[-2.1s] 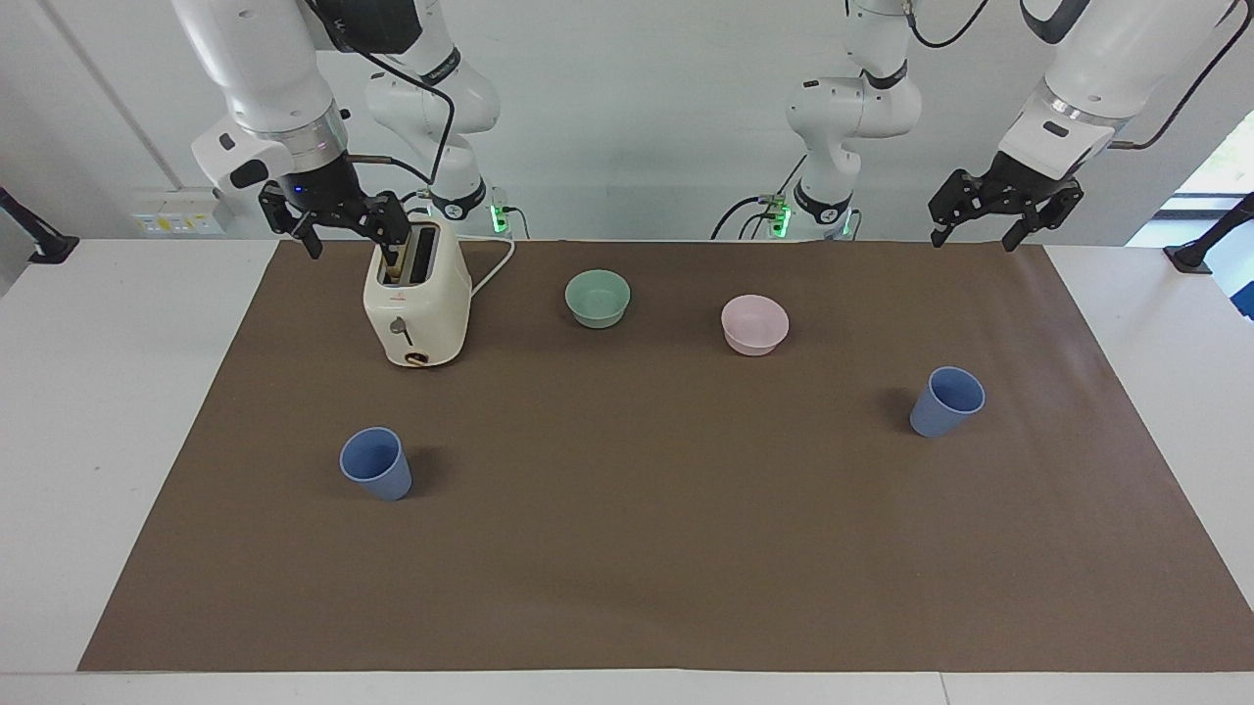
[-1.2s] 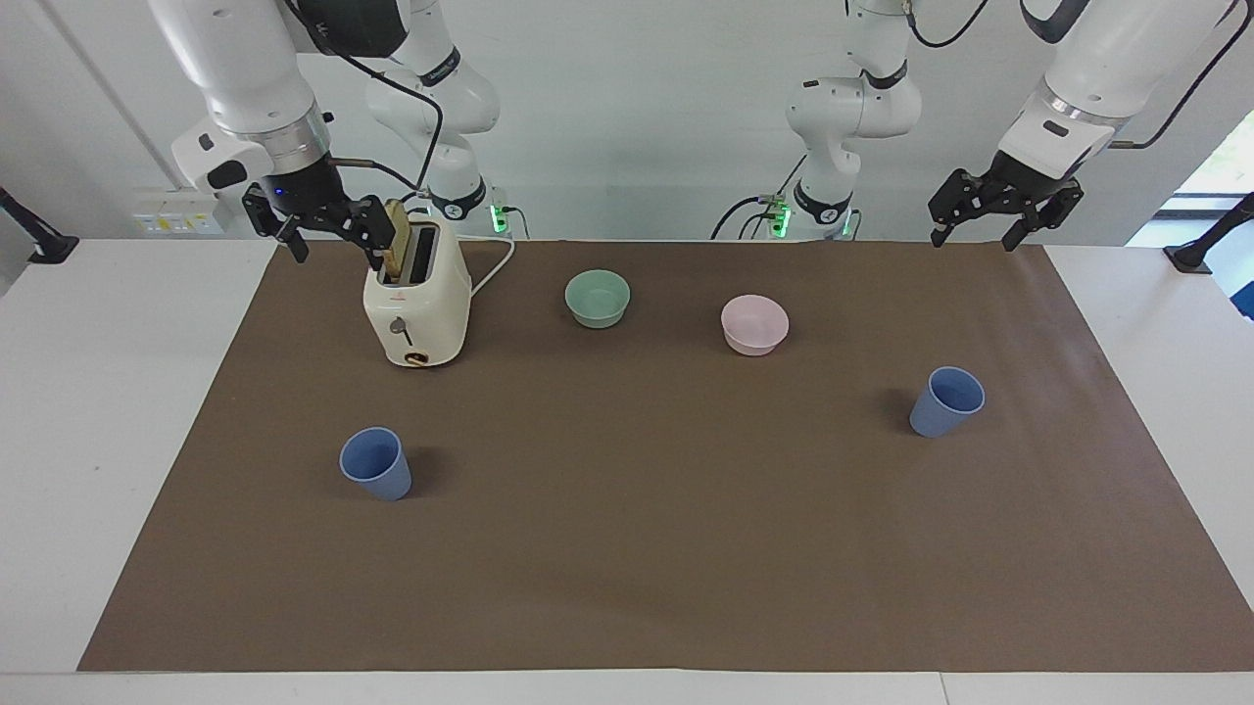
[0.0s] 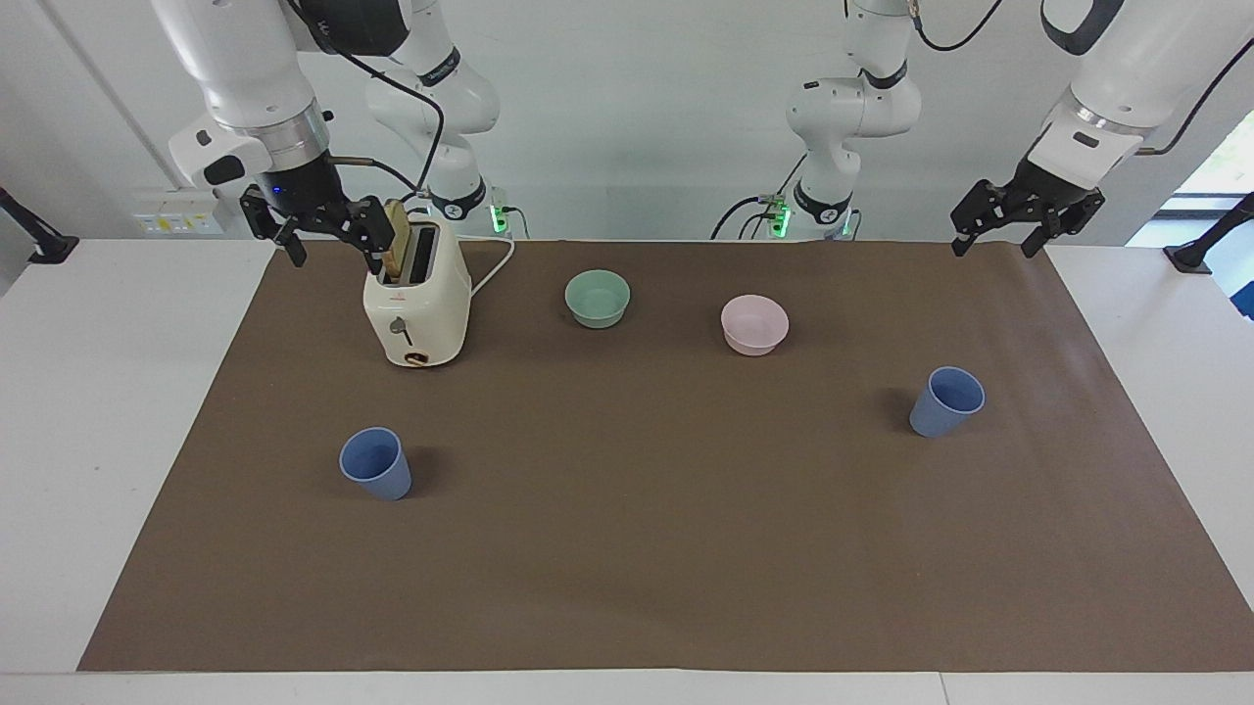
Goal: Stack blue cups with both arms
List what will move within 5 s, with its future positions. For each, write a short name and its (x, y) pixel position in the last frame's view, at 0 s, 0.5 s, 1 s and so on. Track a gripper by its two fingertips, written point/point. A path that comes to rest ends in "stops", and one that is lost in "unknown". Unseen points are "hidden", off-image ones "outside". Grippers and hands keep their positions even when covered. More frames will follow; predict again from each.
blue cup: (946, 401) (946, 401) (946, 401) (946, 401) (945, 403) (949, 406) (956, 411) (932, 398) (803, 392) (706, 407) (670, 414)
robot's left gripper: (963, 252)/(1027, 252) (994, 314)/(1051, 307) (997, 350)/(1050, 341) (986, 391)/(1034, 379) (972, 406)/(1016, 391) (966, 407)/(996, 397) (977, 406)/(980, 405) (966, 389)/(969, 388) (826, 383)/(828, 381) (713, 397)/(716, 396) (685, 406)/(687, 405)
robot's right gripper: (304, 262)/(375, 269) (303, 262)/(374, 269) (303, 262)/(374, 269) (303, 262)/(374, 269) (302, 262)/(373, 269) (301, 262)/(372, 270) (297, 261)/(367, 270) (295, 264)/(366, 273) (293, 267)/(365, 275) (294, 318)/(364, 326) (287, 397)/(353, 402)

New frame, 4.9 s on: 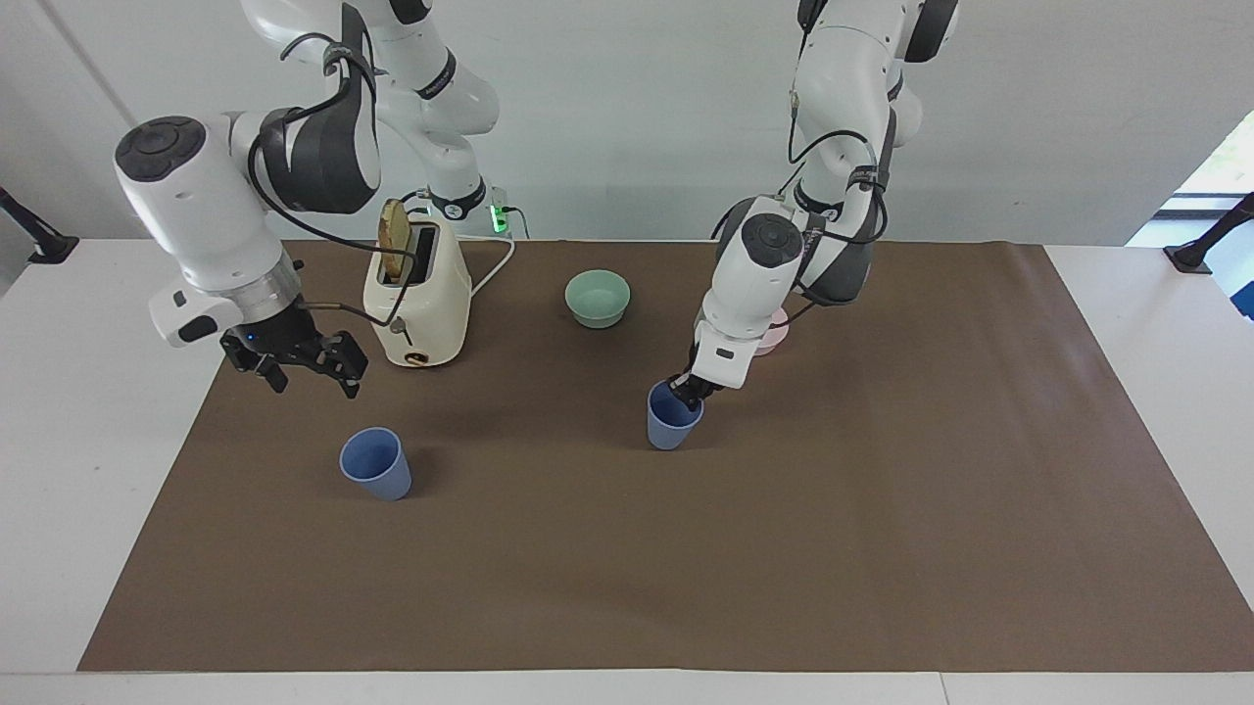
blue cup: (376, 464) (376, 464) (376, 464) (376, 464) (376, 464) (375, 463) (363, 451) (376, 438) (433, 407) (585, 369) (667, 360)
robot's left gripper: (691, 408)/(694, 407) (682, 405)/(684, 404) (677, 413)/(706, 401) (732, 397)/(780, 381) (836, 343)/(891, 337) (922, 301)/(983, 305) (966, 236)/(1035, 242) (970, 218)/(1041, 224) stops
robot's right gripper: (285, 387)/(352, 392) (296, 420)/(360, 426) (302, 425)/(363, 430) (311, 438)/(370, 442) (318, 450)/(364, 454) (330, 454)/(338, 454) (333, 436)/(336, 436) (382, 396)/(385, 396) (492, 348)/(496, 348) (603, 325)/(607, 325) (648, 348)/(651, 348)

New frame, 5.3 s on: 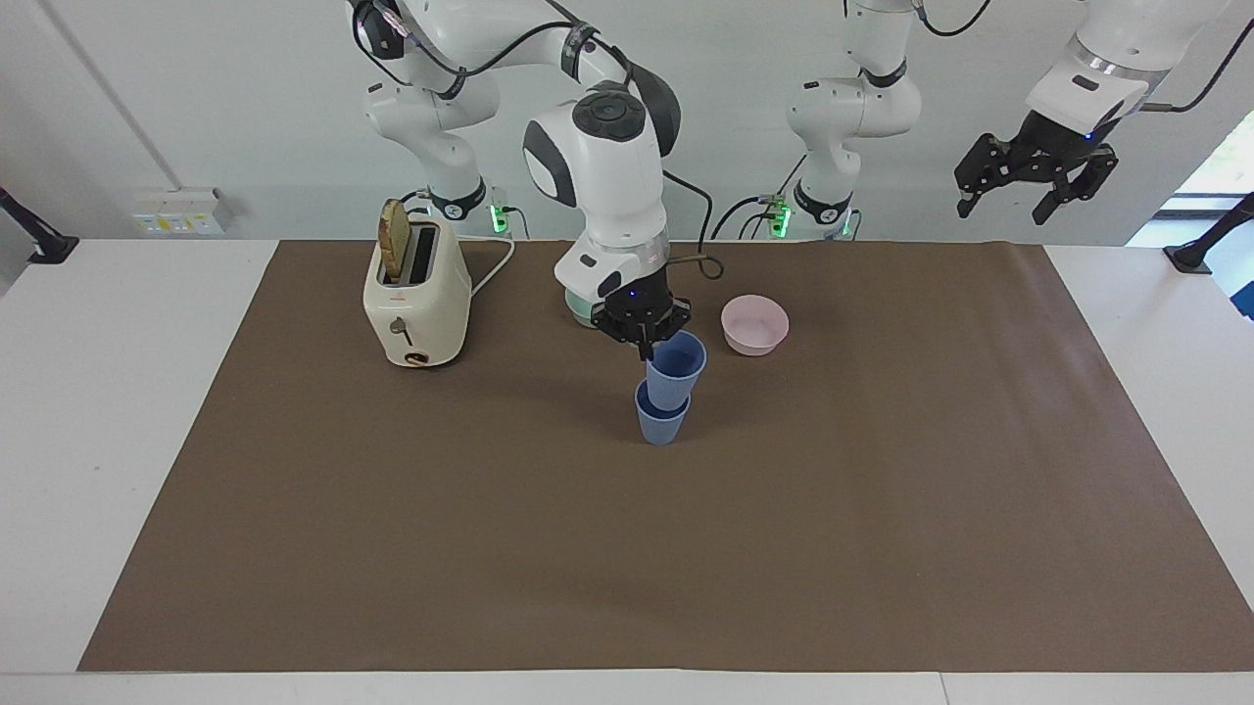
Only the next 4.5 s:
blue cup: (672, 370) (665, 377) (662, 388) (664, 400) stops
robot's right gripper: (645, 356)/(648, 356) (636, 364)/(639, 364) (630, 374)/(633, 374) (620, 372)/(640, 371) (546, 340)/(608, 339) (406, 292)/(471, 297) (339, 244)/(408, 253) stops

